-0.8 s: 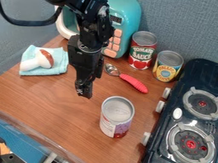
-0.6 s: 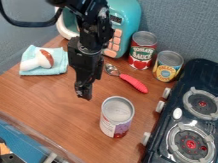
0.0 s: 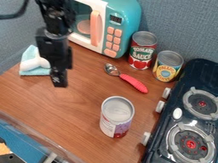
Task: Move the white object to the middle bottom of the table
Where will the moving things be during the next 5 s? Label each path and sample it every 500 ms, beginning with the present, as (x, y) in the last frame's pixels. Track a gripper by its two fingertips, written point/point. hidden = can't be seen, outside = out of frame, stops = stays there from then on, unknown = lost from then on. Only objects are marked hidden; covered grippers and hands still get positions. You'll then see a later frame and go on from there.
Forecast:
white toy mushroom with brown cap: (39, 60) (39, 60) (39, 60) (39, 60) (41, 62) (41, 62) (47, 54) (57, 71) (67, 88) (65, 108) (65, 121)
black robot gripper: (59, 86)/(65, 75) (42, 75)/(47, 63) (34, 66)/(38, 55) (37, 65)/(40, 53) (41, 69)/(43, 56) (40, 68)/(42, 58) (46, 61)/(47, 51) (54, 79)/(56, 69) (61, 96)/(65, 86) (58, 117)/(63, 107) (56, 130)/(62, 119)

